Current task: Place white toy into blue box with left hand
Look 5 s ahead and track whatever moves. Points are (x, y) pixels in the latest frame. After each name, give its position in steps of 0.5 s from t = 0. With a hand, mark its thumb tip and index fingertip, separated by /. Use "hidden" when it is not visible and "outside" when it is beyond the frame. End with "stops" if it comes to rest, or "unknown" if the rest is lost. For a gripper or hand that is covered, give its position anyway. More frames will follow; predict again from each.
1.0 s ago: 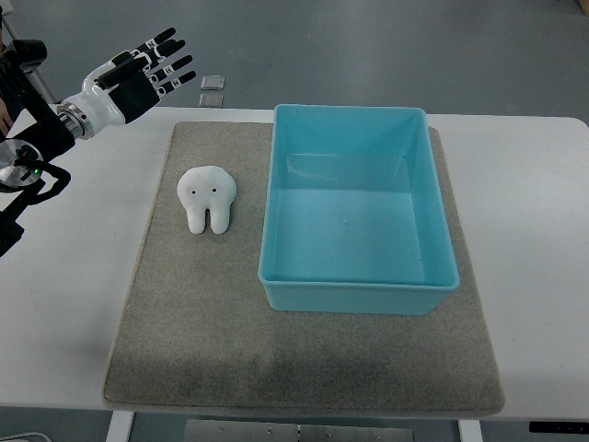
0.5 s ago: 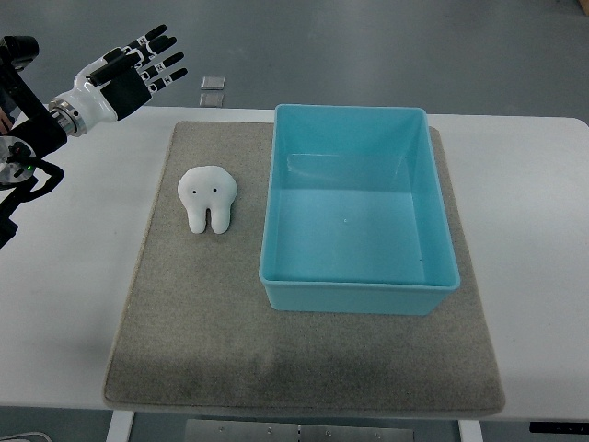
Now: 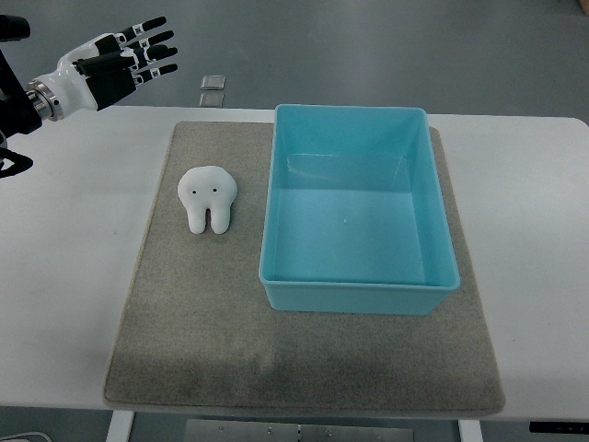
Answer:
white tooth-shaped plush toy: (207, 197) (207, 197) (207, 197) (207, 197) (207, 197) (207, 197) (206, 195) (206, 200) (200, 159) (226, 118) (276, 139)
black and white robot hand: (167, 50)/(164, 20) (177, 115)/(182, 55) (176, 154)/(195, 88) (186, 176)/(207, 108) (198, 199)/(223, 131) (205, 214)/(231, 146) (207, 213)/(227, 165) (209, 206)/(213, 163) (203, 164)/(205, 118) (228, 123)/(236, 72) (278, 144)/(290, 93)

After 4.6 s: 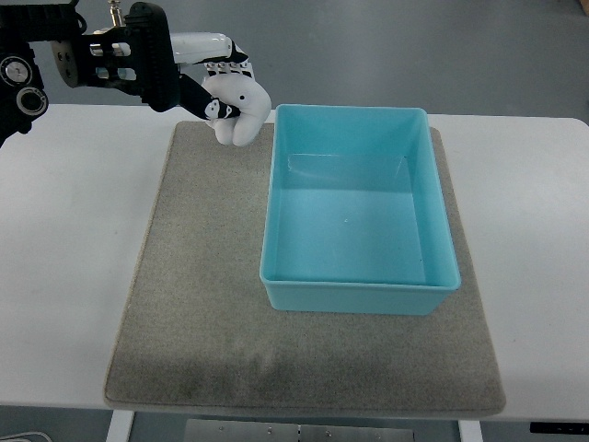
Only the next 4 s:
white tooth-shaped plush toy: (237, 107) (291, 151) (344, 195) (348, 213) (349, 219) stops
black and white robot hand: (238, 112)/(248, 59) (294, 156)/(306, 106) (347, 200)/(363, 153) (339, 209)/(380, 159) (328, 169)/(364, 93) (276, 98)/(291, 31) (209, 66)/(212, 29) (164, 46)/(167, 25) (154, 48)/(158, 31)

